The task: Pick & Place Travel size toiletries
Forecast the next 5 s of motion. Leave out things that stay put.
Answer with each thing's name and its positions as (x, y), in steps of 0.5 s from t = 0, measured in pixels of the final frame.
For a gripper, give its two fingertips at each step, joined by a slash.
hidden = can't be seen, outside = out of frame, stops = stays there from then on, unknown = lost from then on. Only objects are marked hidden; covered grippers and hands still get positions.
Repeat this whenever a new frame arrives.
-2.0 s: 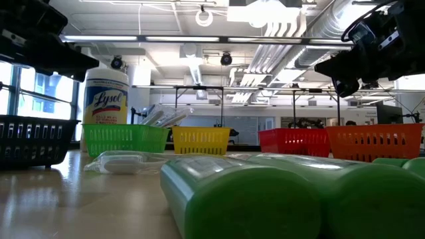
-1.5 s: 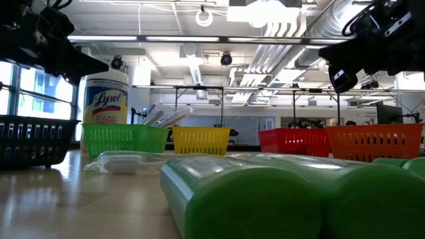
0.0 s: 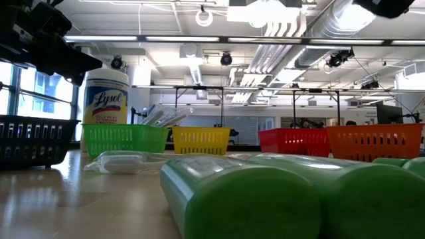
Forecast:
green travel-size bottle: (417, 186) (417, 186) (417, 186) (417, 186) (417, 186) (418, 186) (417, 172) (393, 105) (368, 38) (355, 10) (348, 10)
robot's right gripper: outside outside outside outside outside outside outside outside (400, 104)/(386, 117) outside outside

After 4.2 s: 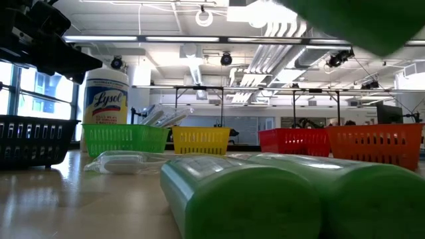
green travel-size bottle: (359, 11) (352, 10) (345, 10) (341, 11) (344, 21) (347, 30) (348, 40) (343, 49) (338, 58) (335, 44) (307, 29)
robot's right gripper: (337, 5)/(324, 29) outside outside (346, 7)/(336, 15) (355, 28)/(345, 35) (352, 34)/(342, 41) (351, 38)/(341, 45) (341, 47)/(334, 54) (338, 59)/(331, 65) (335, 43)/(328, 50) (306, 27)/(302, 36)

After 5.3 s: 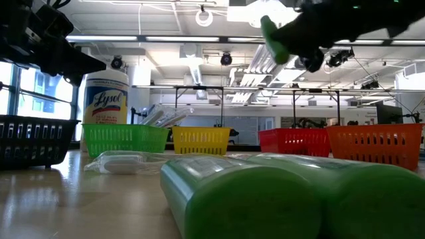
green travel-size bottle: (274, 40) (239, 72) (211, 99) (210, 107) (206, 117) (200, 127) (201, 143) stops
robot's right gripper: (272, 38)/(271, 46) (221, 66)/(224, 73) (210, 100)/(214, 105) (205, 101)/(210, 107) (205, 116)/(211, 121) (197, 126)/(203, 131) (193, 124)/(202, 132) (203, 102)/(211, 107) (249, 4)/(249, 7) (315, 25)/(315, 26) (334, 21)/(334, 21)

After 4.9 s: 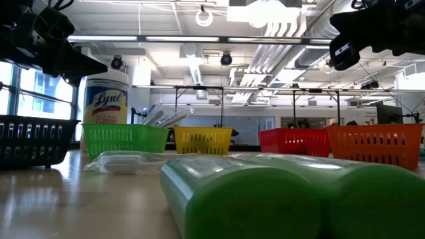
robot's right gripper: (332, 18)/(331, 18) (344, 16)/(344, 16) (343, 16)/(342, 16) (350, 9)/(349, 9) (349, 11)/(348, 11) (348, 11)/(348, 11) (347, 11)/(347, 12) (343, 14)/(342, 15) (342, 17)/(342, 17) (334, 13)/(334, 14) (337, 12)/(337, 12)

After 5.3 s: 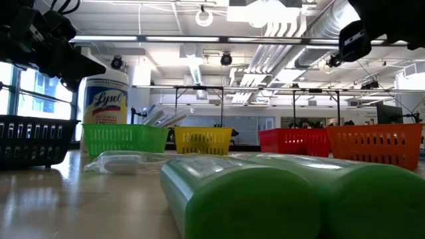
toothbrush in clear wrapper: (175, 163) (175, 163) (175, 163) (175, 163) (175, 163) (175, 163) (175, 163) (175, 163) (175, 163) (187, 163) (202, 141)
robot's left gripper: (103, 74)/(103, 74) (103, 74)/(103, 74) (103, 76)/(103, 76) (104, 73)/(104, 73) (122, 37)/(122, 37) (166, 53)/(164, 46) (184, 65)/(181, 55) (223, 107)/(226, 103) (228, 153)/(232, 157) (228, 175)/(231, 182) (235, 175)/(236, 176)
robot's right gripper: outside (345, 1)/(344, 1) (339, 16)/(338, 16) (328, 25)/(328, 26) (328, 27)/(328, 27) (329, 34)/(329, 34) (330, 42)/(330, 42) (332, 44)/(332, 44) (332, 45)/(332, 45) (332, 49)/(332, 49) (330, 50)/(330, 50)

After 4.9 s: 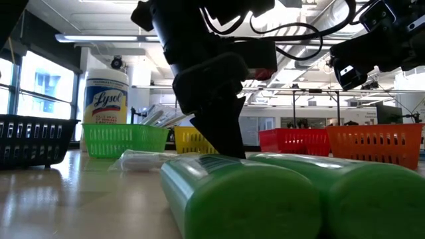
toothbrush in clear wrapper: (198, 163) (219, 54) hidden (80, 28) (71, 64) (73, 68) (93, 65) (112, 62) (135, 78) (147, 102) (147, 108)
robot's left gripper: (234, 177)/(234, 177) (262, 59)/(262, 58) outside (111, 13)/(111, 12) (98, 48)/(98, 47) (96, 49)/(95, 48) (101, 43)/(100, 42) (124, 17)/(123, 16) (164, 62)/(164, 62) (175, 89)/(174, 89) (170, 98)/(170, 98)
robot's right gripper: (330, 49)/(330, 50) (330, 48)/(330, 48) (335, 46)/(334, 46) (334, 46)/(333, 46) (333, 41)/(333, 41) (333, 41)/(333, 42) (333, 41)/(333, 42) (332, 34)/(332, 35) (334, 30)/(333, 30) (337, 32)/(336, 32) (339, 31)/(338, 31)

